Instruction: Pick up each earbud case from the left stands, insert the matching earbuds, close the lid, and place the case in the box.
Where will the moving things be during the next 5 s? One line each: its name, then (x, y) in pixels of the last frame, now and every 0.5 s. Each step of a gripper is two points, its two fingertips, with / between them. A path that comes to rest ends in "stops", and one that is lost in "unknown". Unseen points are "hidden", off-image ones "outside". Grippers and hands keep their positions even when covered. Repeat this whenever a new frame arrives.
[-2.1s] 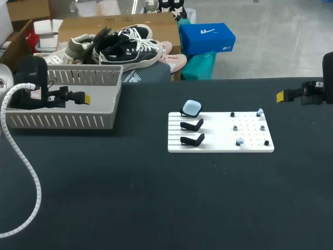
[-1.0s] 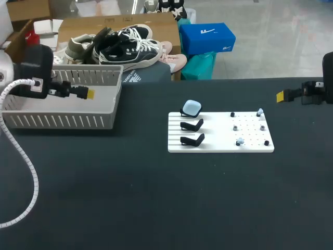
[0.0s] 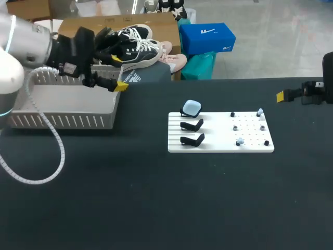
light blue earbud case: (192, 108) (192, 108) (192, 108) (192, 108) (192, 108) (192, 108) (192, 108) (192, 108) (192, 108) (191, 106) (190, 100)
robot's left gripper: (120, 65)/(125, 86) (143, 70)/(143, 92) (162, 79)/(161, 100) (171, 90)/(170, 109) (177, 95)/(177, 109) (181, 99)/(181, 110) (184, 101)/(184, 111) (187, 102)/(187, 112) (188, 103)/(189, 112) (188, 106)/(189, 110) (185, 99)/(186, 103)

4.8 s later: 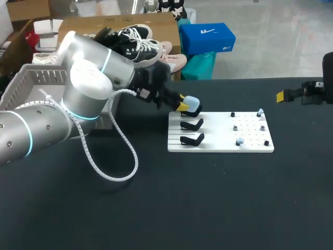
light blue earbud case: (190, 104) (188, 94) (190, 101) (190, 106) (190, 109) (195, 113) (201, 115) (207, 117) stops
robot's left gripper: (187, 103)/(187, 108) (184, 92)/(184, 97) (188, 100)/(187, 106) (186, 104)/(185, 111) (185, 105)/(186, 111) (192, 112)/(192, 119) (201, 114)/(201, 121) (203, 115)/(203, 122) stops
robot's right gripper: (279, 99)/(302, 101) (279, 99)/(302, 101) (279, 99)/(302, 101) (279, 99)/(302, 101) (279, 99)/(302, 101) (278, 101)/(301, 102) (261, 113)/(283, 109) (245, 121)/(266, 115) (228, 125)/(250, 118) (216, 124)/(238, 117) (211, 123)/(233, 116)

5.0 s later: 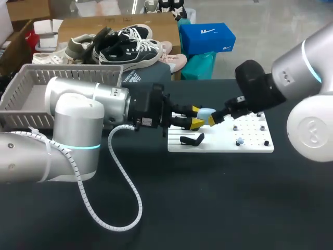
robot's right gripper: (211, 123)/(233, 116) (210, 122)/(232, 116) (209, 122)/(231, 115) (209, 120)/(231, 114) (209, 117)/(231, 110) (219, 101)/(242, 91) (250, 105)/(274, 90) (249, 108)/(274, 96) (254, 113)/(269, 105) (257, 115)/(268, 110) (257, 115)/(267, 110)

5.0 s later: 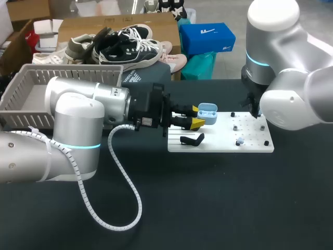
light blue earbud: (260, 111) (260, 111) hidden hidden hidden hidden (239, 102) (229, 103) (229, 103) (224, 103) (223, 103)
robot's right gripper: (257, 115)/(267, 110) (257, 115)/(266, 110) (258, 115)/(265, 111) (260, 114)/(264, 112) (262, 99)/(267, 97) (249, 95)/(253, 92) (237, 104)/(241, 101) (226, 105)/(231, 102) (227, 105)/(232, 102) (222, 106)/(227, 103) (218, 104)/(224, 102)

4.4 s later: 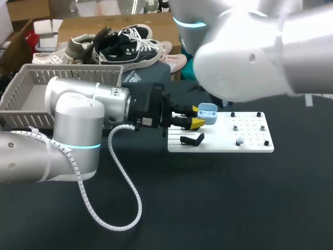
light blue earbud: (225, 103) (223, 103) (221, 104) (221, 105) (221, 108) (219, 109) (217, 109) (215, 109) stops
robot's right gripper: (224, 105)/(229, 103) (219, 104)/(224, 102) (220, 105)/(226, 104) (220, 106)/(226, 105) (218, 109)/(224, 109) (219, 110)/(225, 110) (215, 108)/(221, 109) (211, 109)/(217, 109) (211, 110)/(217, 111) stops

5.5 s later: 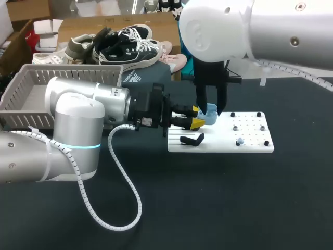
light blue earbud: (240, 141) (240, 141) (240, 141) (240, 141) (240, 141) (240, 141) (240, 141) (240, 141) (240, 141) (240, 141) (245, 133)
robot's right gripper: (208, 113)/(219, 114) (208, 106)/(224, 108) (231, 104)/(253, 109) (247, 127)/(262, 132) (239, 137)/(257, 142) (239, 141)/(252, 146) (237, 140)/(249, 145) (237, 141)/(247, 145) (238, 141)/(245, 144) (239, 142)/(244, 143) (242, 135)/(247, 137)

